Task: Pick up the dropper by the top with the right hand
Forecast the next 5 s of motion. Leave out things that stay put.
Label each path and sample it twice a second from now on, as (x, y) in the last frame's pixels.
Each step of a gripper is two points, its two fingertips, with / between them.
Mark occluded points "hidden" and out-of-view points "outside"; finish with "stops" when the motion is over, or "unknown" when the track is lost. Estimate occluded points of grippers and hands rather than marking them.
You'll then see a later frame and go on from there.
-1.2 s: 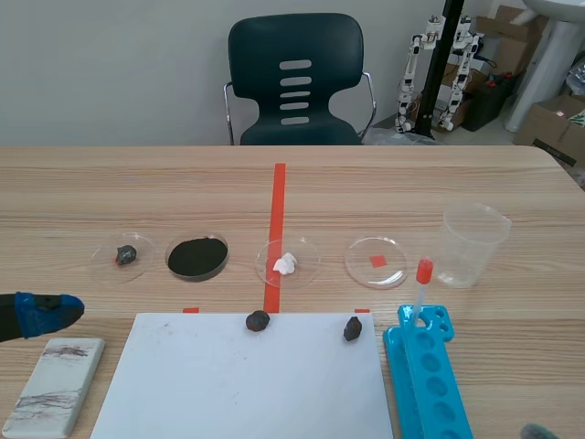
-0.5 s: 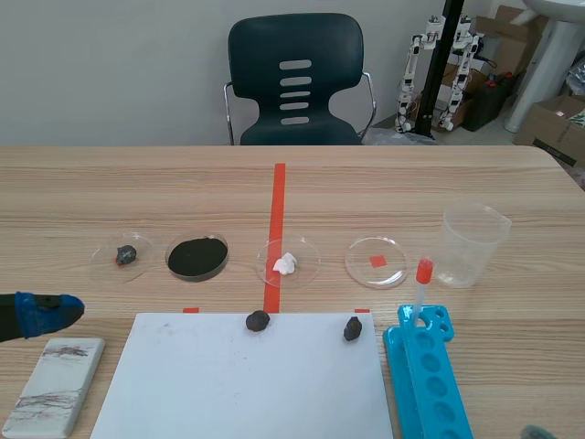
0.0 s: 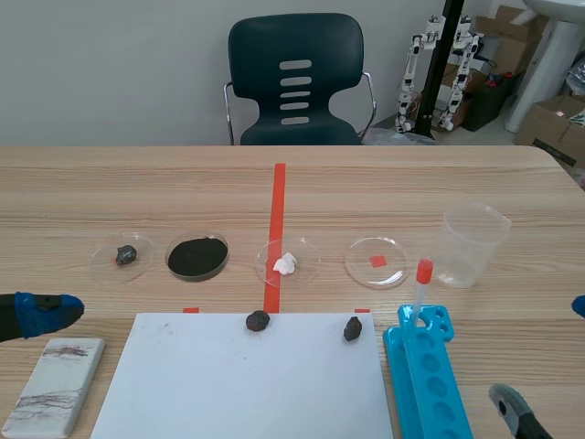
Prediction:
right gripper: (495, 390)/(575, 305) (460, 359)/(526, 287) (425, 327)/(478, 269) (389, 296)/(430, 251) (398, 291)/(430, 258) (402, 286)/(426, 263) (402, 285)/(421, 263) (407, 281)/(417, 268) (409, 289)/(427, 268) (413, 291)/(425, 277) (415, 288)/(424, 279)

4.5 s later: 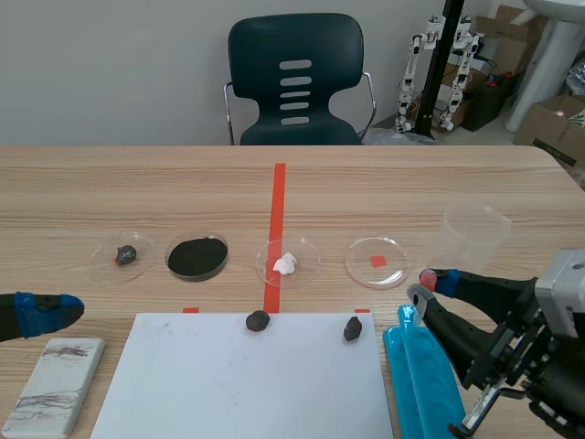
clear dropper with red bulb: (421, 300) (421, 301) (417, 300) (432, 291) (452, 311) (483, 360) (489, 375) (487, 380) stops
right gripper: (413, 291)/(425, 277) (415, 288)/(424, 279) (408, 286)/(415, 279) (426, 271)/(434, 262) (451, 286)/(460, 273) (487, 333)/(495, 316) (492, 346)/(499, 330) (488, 352)/(495, 335) stops

